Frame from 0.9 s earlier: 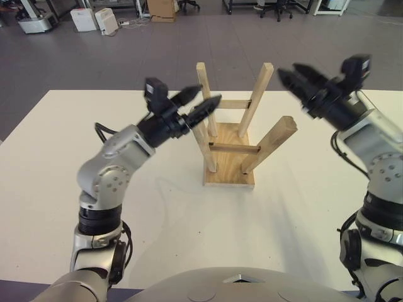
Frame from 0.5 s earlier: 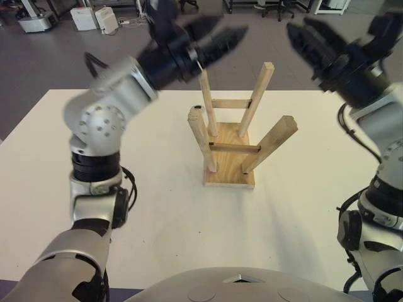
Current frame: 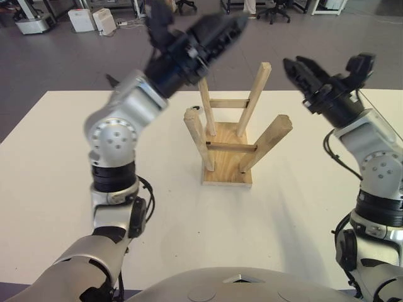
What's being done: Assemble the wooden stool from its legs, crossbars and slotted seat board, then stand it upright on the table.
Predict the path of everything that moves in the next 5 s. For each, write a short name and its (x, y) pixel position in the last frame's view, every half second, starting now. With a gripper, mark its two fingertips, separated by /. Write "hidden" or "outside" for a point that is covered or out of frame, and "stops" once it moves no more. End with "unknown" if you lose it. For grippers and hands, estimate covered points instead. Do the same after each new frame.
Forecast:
wooden stool: (234, 135) (220, 160) (217, 156) (215, 153) (217, 151) (221, 148) (221, 146) (222, 144) (222, 146) (221, 166) (223, 165)
left gripper: (224, 13)/(247, 15) (89, 130)/(111, 133) (149, 171)/(162, 184) (155, 173)/(170, 182) (152, 167)/(170, 175) (151, 151)/(169, 159) (160, 153)/(173, 163) (169, 155)/(176, 166) (173, 156)/(177, 165) (160, 155)/(163, 149) (156, 135)/(150, 122)
right gripper: (297, 57)/(283, 59) (241, 167)/(235, 182) (272, 165)/(263, 176) (266, 170)/(256, 181) (276, 163)/(265, 173) (285, 152)/(275, 160) (280, 152)/(271, 161) (274, 151)/(267, 162) (272, 152)/(267, 161) (284, 157)/(280, 153) (290, 144)/(295, 133)

